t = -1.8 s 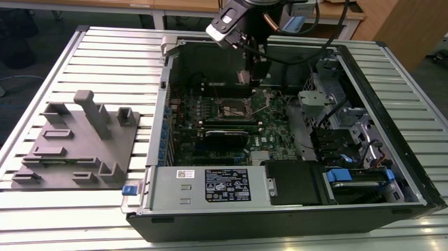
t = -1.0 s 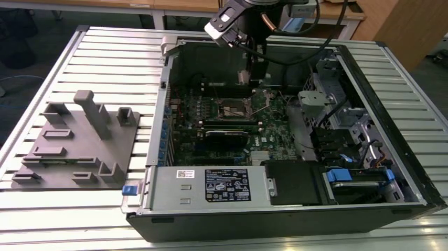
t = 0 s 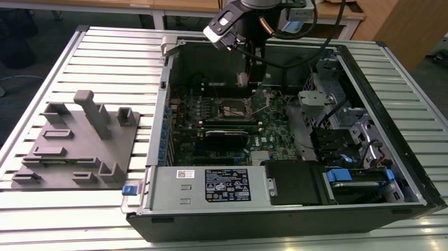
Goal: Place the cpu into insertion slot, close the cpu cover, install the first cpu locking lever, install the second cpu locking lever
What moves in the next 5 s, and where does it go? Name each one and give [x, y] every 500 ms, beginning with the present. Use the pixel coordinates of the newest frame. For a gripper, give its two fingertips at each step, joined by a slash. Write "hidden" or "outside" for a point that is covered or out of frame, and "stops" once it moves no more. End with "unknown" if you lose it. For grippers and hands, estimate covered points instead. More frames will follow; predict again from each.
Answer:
cpu chip: [248, 86] [246, 89] [245, 91] [244, 92] [243, 93] [243, 94] [242, 96] stops
gripper: [251, 89]/[249, 76] [250, 92]/[248, 79] [247, 95]/[246, 81] [247, 96]/[246, 82] [247, 96]/[246, 82] [247, 97]/[246, 83] [246, 98]/[245, 84] [245, 100]/[244, 86] stops

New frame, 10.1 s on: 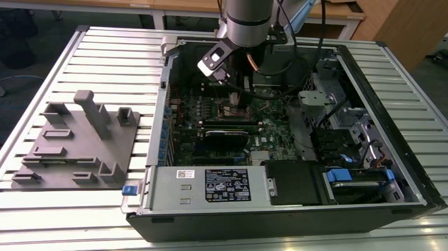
gripper: [242, 109]/[240, 95] [242, 109]/[240, 95] [240, 110]/[239, 96] [240, 111]/[239, 98] [240, 112]/[238, 98] [239, 112]/[238, 99] [239, 112]/[237, 98] [238, 112]/[237, 99] [237, 113]/[236, 100] stops

